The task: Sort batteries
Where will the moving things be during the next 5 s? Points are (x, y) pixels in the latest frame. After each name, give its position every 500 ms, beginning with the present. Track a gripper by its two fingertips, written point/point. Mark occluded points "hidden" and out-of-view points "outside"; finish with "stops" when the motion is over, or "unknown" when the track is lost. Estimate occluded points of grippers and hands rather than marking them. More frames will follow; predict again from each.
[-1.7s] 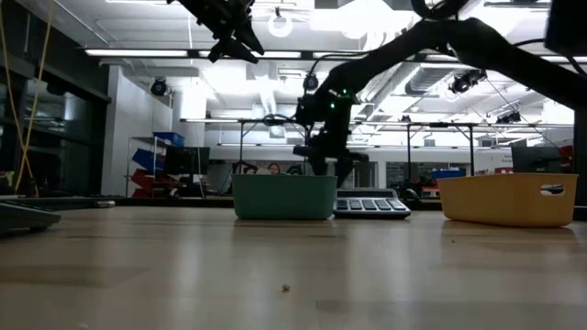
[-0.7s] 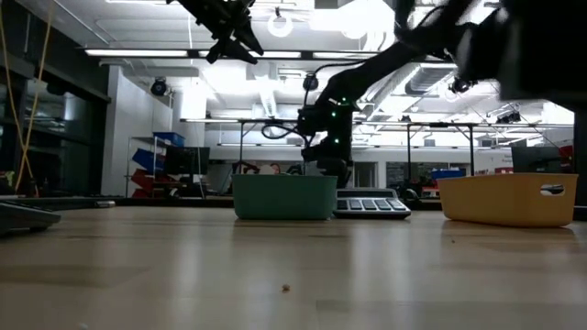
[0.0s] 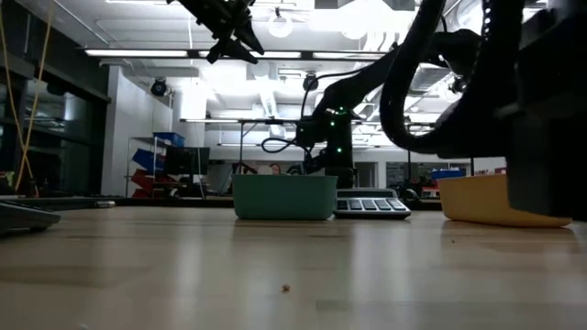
small dark battery: hidden hidden (381, 149) (464, 152) (504, 166) hidden hidden hidden hidden hidden hidden
dark calculator: (13, 217) (13, 217) (13, 217) (13, 217) (13, 217) (13, 217) (13, 217) (14, 217) (80, 206) (134, 199) (152, 197)
robot's left gripper: (257, 62)/(263, 54) (261, 48)/(266, 41) (273, 58)/(276, 49) (292, 98)/(294, 88) (288, 128)/(291, 121) (85, 89)/(85, 89) outside outside (50, 227)/(50, 227) (162, 196)/(162, 196) (210, 151)/(210, 151)
robot's right gripper: (341, 217)/(342, 214) (335, 201)/(335, 201) (359, 142)/(360, 142) (481, 154)/(481, 154) (473, 148)/(479, 153) (392, 129)/(397, 135) (381, 119)/(390, 129) (367, 89)/(381, 107) (365, 80)/(380, 99) (366, 82)/(378, 100) (360, 117)/(373, 126)

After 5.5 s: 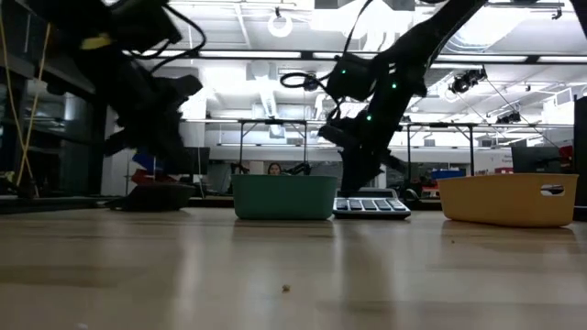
green plastic bin: (284, 197) (265, 197) (253, 197) (252, 197) (247, 196) (238, 196) stops
yellow plastic bin: (508, 199) (508, 199) (508, 199) (508, 199) (508, 199) (508, 199) (508, 199) (482, 199) (475, 199) (469, 200) (464, 200)
robot's left gripper: (191, 168)/(191, 168) (165, 174)/(165, 174) (183, 134)/(183, 134) (245, 178)/(245, 178) (252, 202)/(252, 202) (241, 194)/(241, 194) (247, 129)/(247, 129) (227, 47)/(227, 47) (184, 48)/(184, 48) (184, 76)/(184, 76) (185, 88)/(185, 88)
robot's right gripper: (343, 195)/(344, 195) (315, 185)/(315, 185) (313, 175)/(313, 175) (317, 179)/(317, 179) (316, 185)/(316, 185) (378, 174)/(378, 174) (526, 192)/(526, 192) (515, 213)/(515, 213) (476, 181)/(476, 181) (436, 75)/(436, 75) (406, 77)/(406, 77)

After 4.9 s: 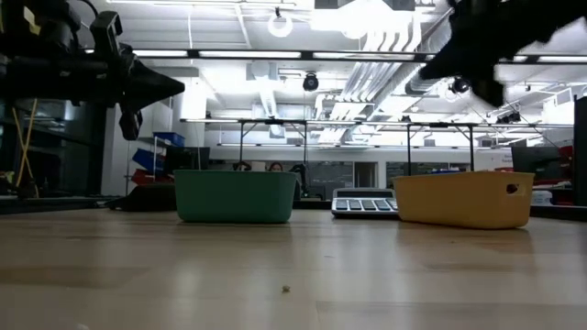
robot's left gripper: (185, 88)/(185, 88) (182, 83)/(182, 83) (160, 107)/(160, 107) (161, 101)/(161, 101) (160, 96)/(160, 96) stops
robot's right gripper: (426, 74)/(426, 74) (405, 118)/(405, 118) (437, 148)/(437, 148) (464, 93)/(464, 93) (452, 89)/(452, 89) (465, 79)/(465, 79) stops

